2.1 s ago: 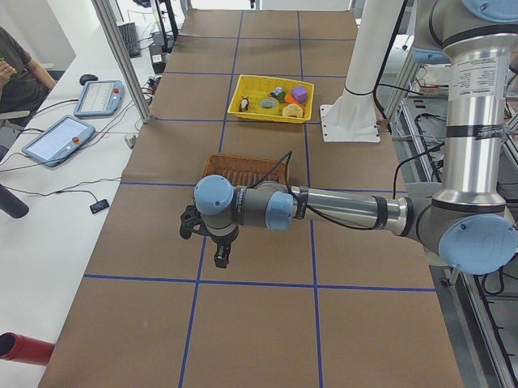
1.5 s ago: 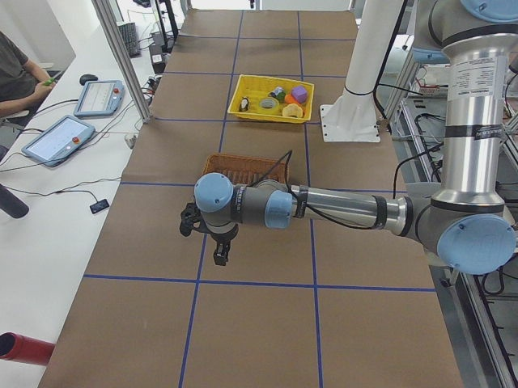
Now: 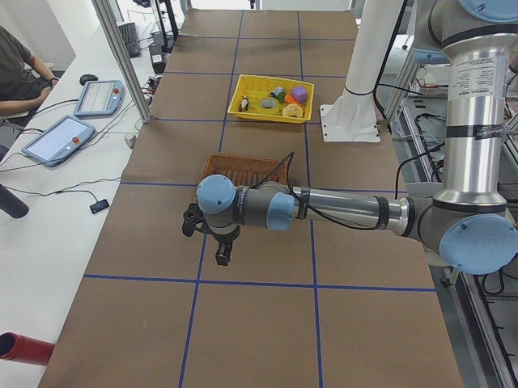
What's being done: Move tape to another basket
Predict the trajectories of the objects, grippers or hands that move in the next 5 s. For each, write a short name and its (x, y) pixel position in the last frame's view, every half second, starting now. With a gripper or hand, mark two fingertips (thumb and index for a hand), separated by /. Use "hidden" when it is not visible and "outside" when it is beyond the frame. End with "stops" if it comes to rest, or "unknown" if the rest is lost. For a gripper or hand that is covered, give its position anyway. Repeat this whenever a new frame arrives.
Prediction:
human hand on the left: (49, 88)/(53, 91) (48, 93)/(52, 95) (47, 98)/(50, 101) (43, 104)/(46, 107) (42, 106)/(45, 109) (42, 105)/(45, 109) (42, 105)/(45, 108) (41, 105)/(44, 108) (41, 105)/(44, 108) (41, 105)/(44, 108) (43, 99)/(47, 102)
robot's left gripper: (227, 259)/(233, 231) (227, 257)/(234, 230) (224, 244)/(233, 217) (225, 242)/(234, 215) (228, 240)/(237, 213) stops
robot's right gripper: (252, 11)/(249, 4) (252, 12)/(249, 5) (252, 10)/(248, 3) (251, 15)/(246, 8) (255, 35)/(249, 29) (266, 64)/(259, 59) (272, 88)/(263, 81) (269, 98)/(260, 91) (265, 103)/(257, 96) (264, 104)/(259, 100) (259, 95)/(257, 94)

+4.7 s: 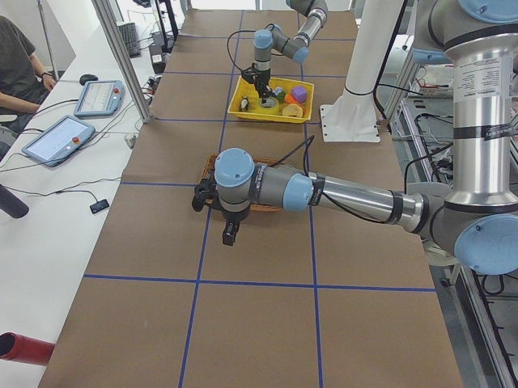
yellow tape roll: (269, 105) (262, 95) (258, 86) (256, 78) (255, 71) (258, 67) (262, 64) (269, 62) (272, 63) (274, 64) (276, 66)
human hand on the left: (41, 105)/(44, 108) (45, 94)/(49, 97) (47, 88)/(53, 91) (47, 91)/(52, 93) stops
robot's left gripper: (231, 240)/(240, 213) (230, 235)/(240, 209) (223, 208)/(232, 183) (220, 178)/(223, 154) (233, 142)/(232, 119) (249, 103)/(245, 80) (263, 76)/(256, 55) (269, 70)/(263, 50) (273, 68)/(267, 50) (274, 64)/(269, 50) (274, 60)/(272, 55)
robot's right gripper: (262, 103)/(260, 101) (256, 89)/(255, 88) (256, 85)/(255, 85) (256, 79)/(255, 80) (255, 76)/(255, 77) (257, 76)/(257, 78) (264, 72)/(265, 75) (270, 71)/(271, 75) (272, 72)/(273, 76) (274, 74)/(275, 77) (273, 69)/(277, 80)

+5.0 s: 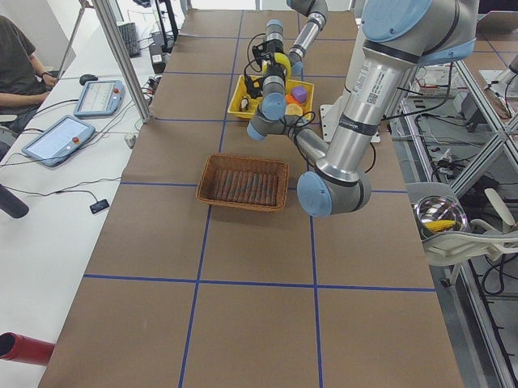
yellow tape roll: (277, 65) (257, 81) (236, 106) (216, 144) (218, 157) (233, 164) (242, 169) (239, 174) (240, 178) (240, 183) (241, 184)
robot's left gripper: (274, 60)/(272, 55) (262, 68)/(261, 63) (240, 102)/(239, 97) (218, 132)/(218, 126) (219, 150)/(219, 145) (240, 156)/(240, 152) (242, 165)/(242, 161) (240, 172)/(240, 169) (240, 176)/(241, 172) stops
robot's right gripper: (273, 69)/(277, 80) (258, 55)/(263, 72) (242, 51)/(240, 61) (238, 44)/(234, 45) (236, 35)/(231, 32) (238, 33)/(233, 29) (240, 29)/(235, 25) (240, 24)/(235, 18) stops

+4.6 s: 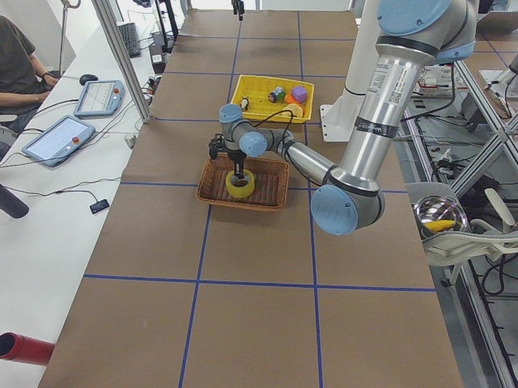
robot's left gripper: (241, 178)/(242, 175) (242, 179)/(242, 175) (242, 177)/(243, 164) (235, 170)/(241, 154) (206, 201)/(219, 182) (193, 234)/(208, 211) (201, 240)/(213, 216) (200, 240)/(212, 215) (200, 235)/(212, 210) (201, 229)/(214, 205) (205, 228)/(217, 204)
robot's right gripper: (240, 23)/(235, 17) (240, 23)/(235, 17) (240, 22)/(235, 16) (240, 16)/(235, 11) (245, 13)/(241, 7) (249, 11)/(246, 5) stops

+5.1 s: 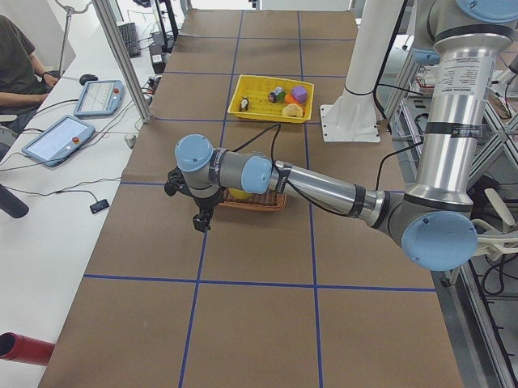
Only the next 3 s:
robot's left gripper: (207, 228)/(219, 203) (212, 215)/(226, 192) (214, 215)/(229, 192) (211, 218)/(226, 195) (210, 220)/(225, 197) stops

